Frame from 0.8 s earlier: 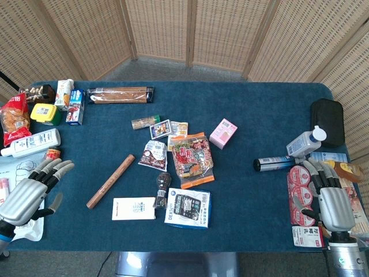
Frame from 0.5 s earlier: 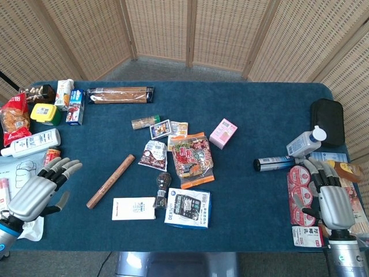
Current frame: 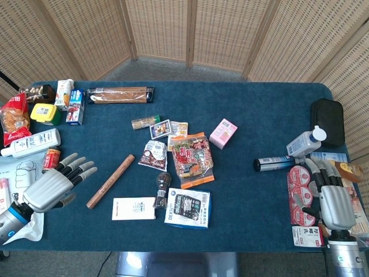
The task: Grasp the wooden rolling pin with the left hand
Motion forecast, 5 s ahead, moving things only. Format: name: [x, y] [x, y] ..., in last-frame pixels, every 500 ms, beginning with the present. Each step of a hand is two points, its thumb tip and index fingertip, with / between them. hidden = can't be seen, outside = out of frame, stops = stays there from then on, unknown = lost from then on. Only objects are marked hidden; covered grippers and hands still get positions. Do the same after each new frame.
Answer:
wooden rolling pin: [111, 181] [111, 181] [111, 181] [111, 181] [111, 181] [112, 182] [112, 181] [107, 181] [101, 179] [91, 173] [70, 161]
left robot hand: [76, 195]/[97, 169] [70, 198]/[95, 173] [71, 199]/[98, 177] [84, 198]/[110, 179] [96, 196]/[121, 180] [101, 195]/[127, 184] [104, 193]/[121, 184] [106, 190]/[117, 185] [106, 186]/[113, 183] [100, 177]/[105, 173] [92, 166]/[92, 160]
right robot hand: [295, 194]/[306, 159] [296, 194]/[307, 158] [298, 194]/[310, 158] [303, 195]/[317, 159] [308, 196]/[323, 160] [311, 197]/[326, 161] stops

